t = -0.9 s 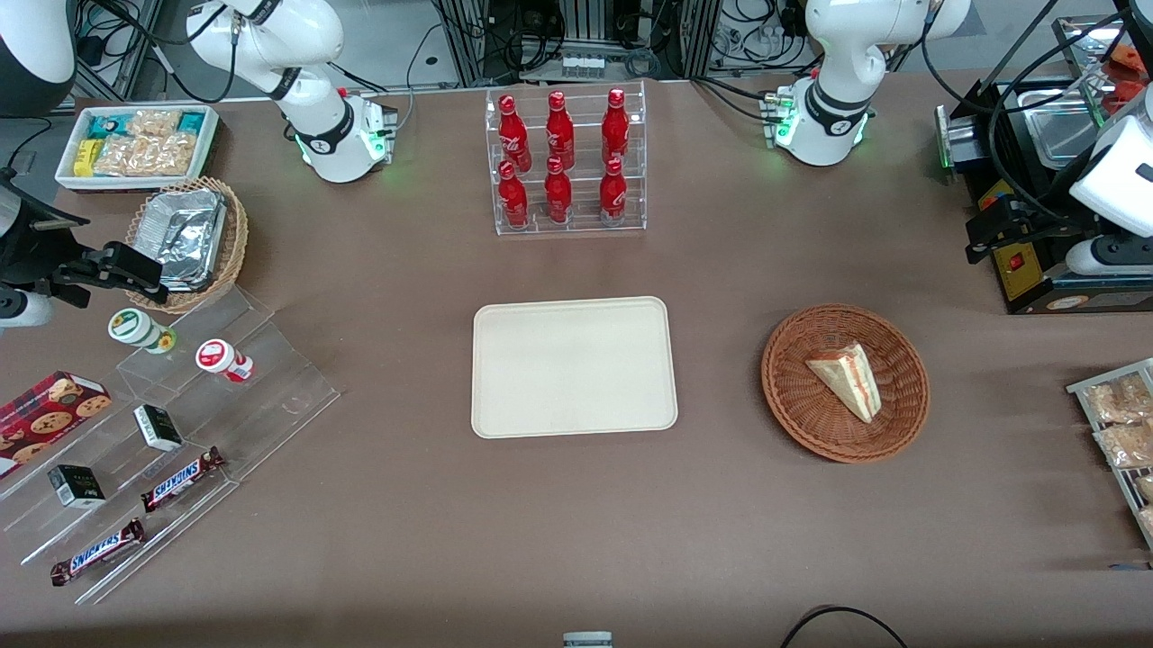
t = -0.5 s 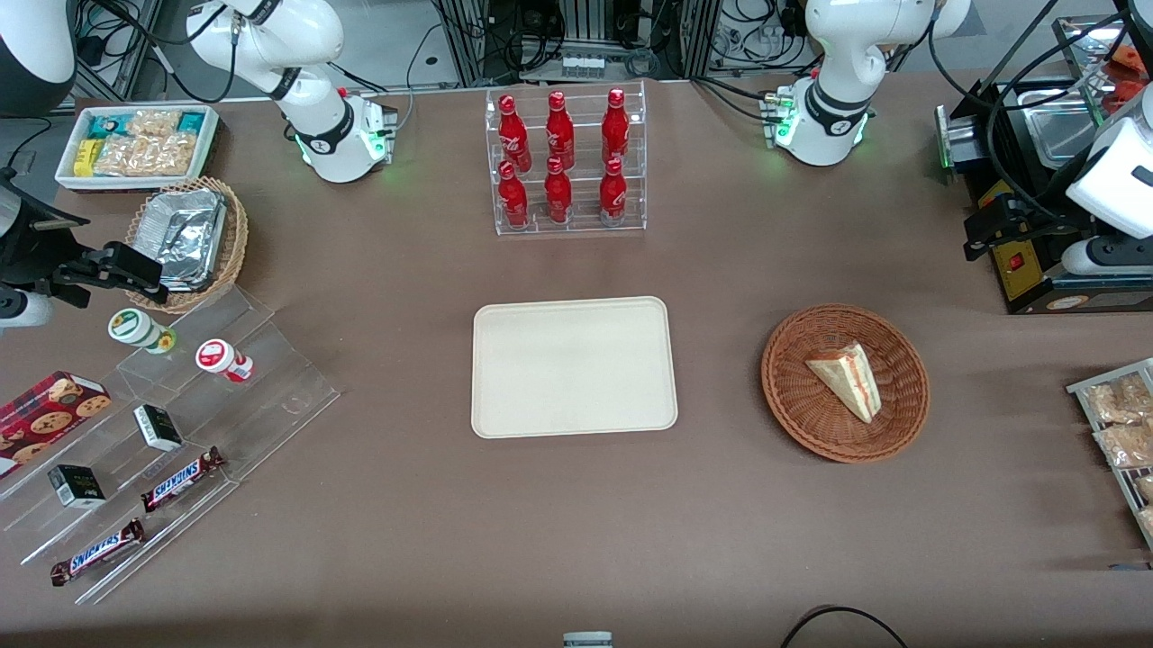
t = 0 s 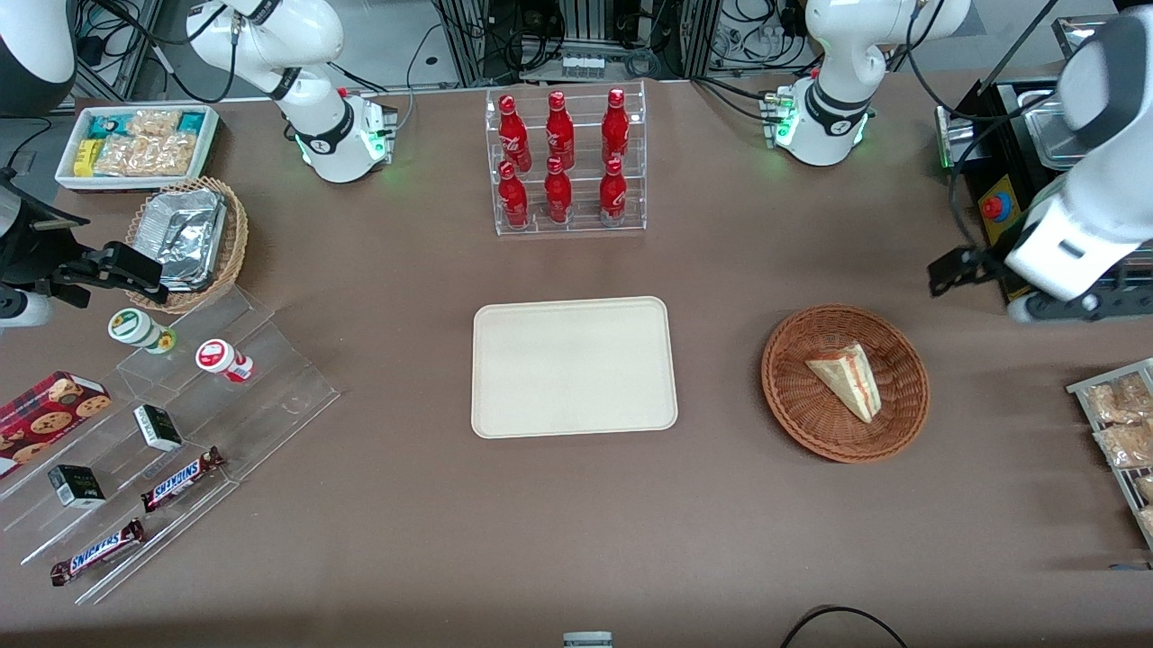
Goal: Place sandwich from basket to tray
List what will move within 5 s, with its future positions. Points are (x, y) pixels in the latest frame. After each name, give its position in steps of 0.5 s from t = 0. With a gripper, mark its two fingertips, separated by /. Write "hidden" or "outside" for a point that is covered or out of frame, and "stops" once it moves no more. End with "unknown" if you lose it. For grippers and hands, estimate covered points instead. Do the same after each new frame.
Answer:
triangular sandwich: (848, 380) (848, 380) (848, 381) (848, 382) (850, 385) (848, 380) (831, 369) (711, 369) (620, 370) (592, 368) (579, 364)
gripper: (935, 291)/(1003, 287) (884, 345)/(933, 326) (846, 366)/(887, 341) (831, 374)/(870, 350) (831, 375)/(859, 357) (858, 366)/(870, 359) (820, 345)/(830, 342) (697, 341)/(707, 340) (612, 337)/(621, 337) (580, 340)/(589, 340) (577, 341)/(585, 341)

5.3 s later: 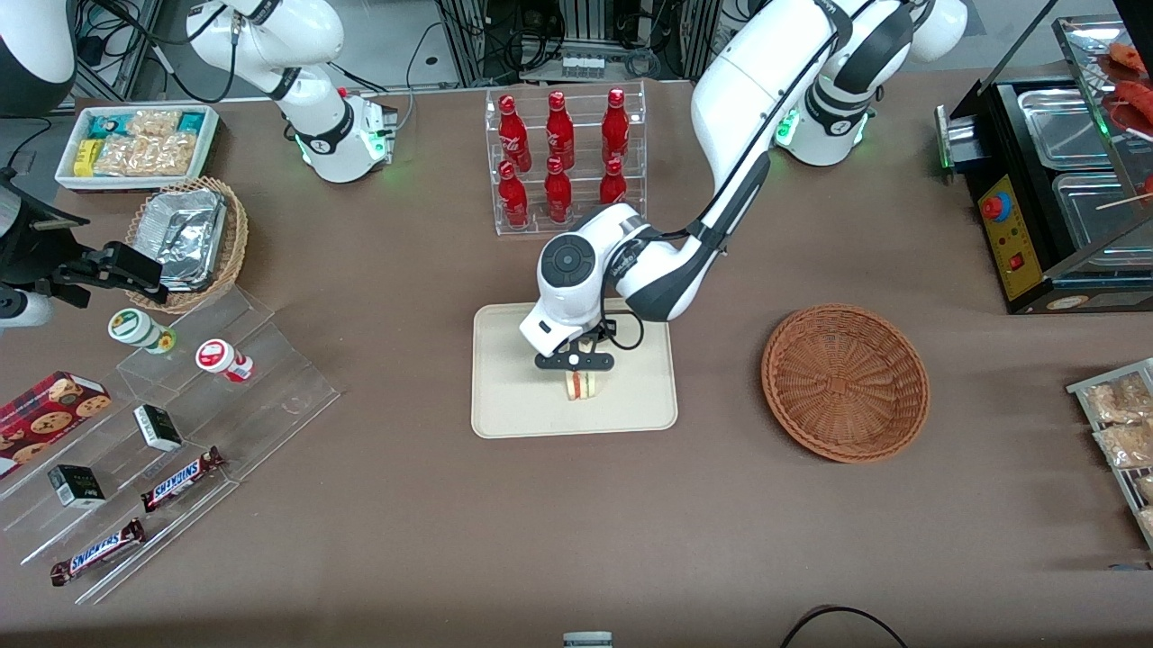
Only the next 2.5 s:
gripper: (576, 344)/(584, 344) (557, 346)/(596, 345) (602, 339)/(661, 331) (731, 322)/(798, 314) (841, 314)/(914, 310) (873, 298)/(946, 294)

